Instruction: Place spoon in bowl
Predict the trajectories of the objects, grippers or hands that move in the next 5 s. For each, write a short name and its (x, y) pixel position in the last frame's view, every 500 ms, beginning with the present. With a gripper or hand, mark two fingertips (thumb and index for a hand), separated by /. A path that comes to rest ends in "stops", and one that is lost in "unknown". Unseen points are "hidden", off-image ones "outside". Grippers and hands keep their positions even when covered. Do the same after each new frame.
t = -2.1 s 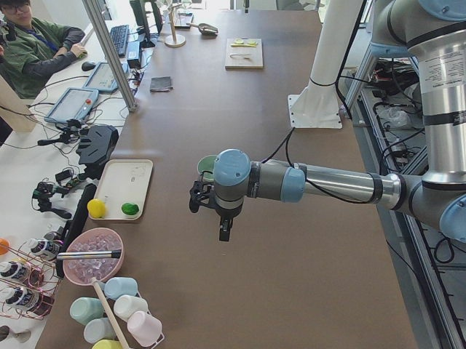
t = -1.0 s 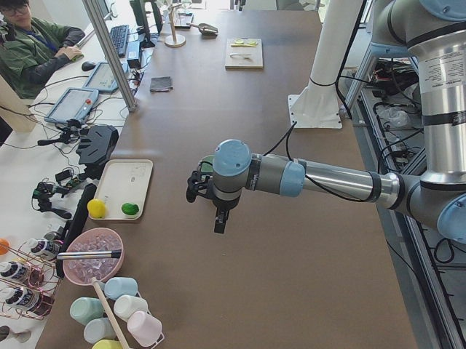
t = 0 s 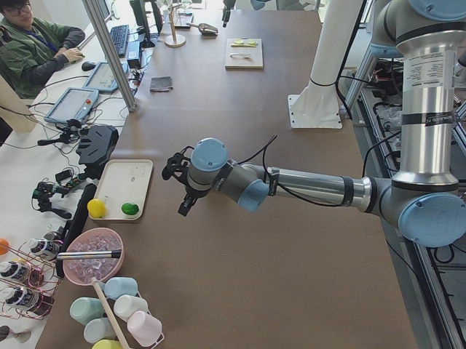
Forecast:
green bowl: hidden (211, 168) hidden hidden hidden (215, 113) (220, 110) (228, 106) stops
hand on the left: (77, 49)/(84, 55) (76, 49)/(83, 56) (68, 50)/(74, 56) (60, 50)/(65, 56) (55, 50)/(60, 56) stops
robot's left gripper: (184, 211)/(198, 191) (198, 189)/(205, 169) (200, 186)/(205, 169) (205, 180)/(207, 175) (205, 161)/(206, 160) (212, 131)/(212, 130) (227, 113)/(227, 112) (229, 116)/(229, 105) (208, 135)/(210, 118) (202, 160)/(207, 142) (202, 163)/(207, 145)
robot's right gripper: (224, 26)/(223, 21) (222, 36)/(223, 31) (224, 43)/(227, 38) (227, 48)/(230, 43) (228, 49)/(230, 44) (230, 52)/(232, 46) (231, 53)/(233, 46) (233, 54)/(234, 47) (236, 53)/(237, 46) (238, 54)/(239, 49) (238, 56)/(239, 52)

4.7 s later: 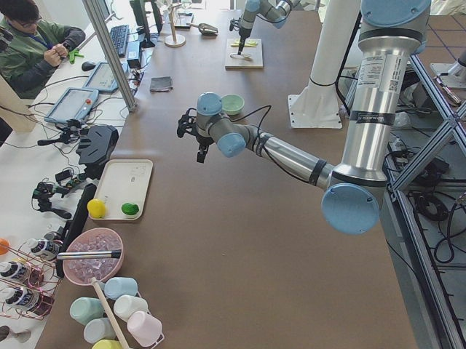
white spoon: (241, 55) (241, 55) (241, 55) (239, 64) (236, 76) (233, 88) (230, 98) (229, 102) stops
robot's left gripper: (202, 162)/(207, 145) (202, 163)/(207, 145) (202, 163)/(207, 145) (201, 163)/(207, 145) (202, 164)/(207, 146) (203, 163)/(208, 145) (203, 163)/(208, 145) (202, 165)/(208, 147) (189, 190)/(199, 170) (194, 227)/(205, 204) (215, 257)/(223, 230)
robot's right gripper: (238, 55)/(239, 51) (238, 57)/(239, 53) (237, 57)/(238, 56) (236, 57)/(236, 55) (233, 70)/(234, 69) (227, 89)/(229, 87) (223, 92)/(228, 87) (221, 76)/(227, 67) (220, 46)/(220, 37) (228, 18)/(225, 10) (240, 7)/(238, 0)

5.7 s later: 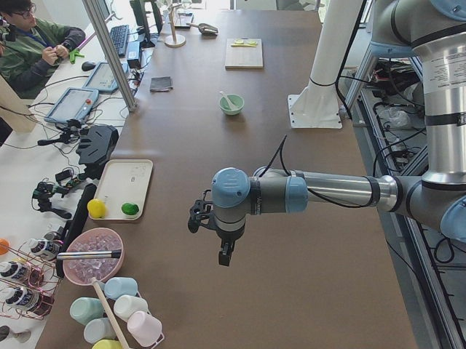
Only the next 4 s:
hand on the left: (52, 48)/(57, 54) (57, 43)/(62, 49) (59, 43)/(65, 49) (61, 44)/(67, 49) (66, 46)/(73, 51) (73, 49)/(81, 54) (74, 50)/(83, 55) (74, 47)/(82, 53) (74, 46)/(80, 52)

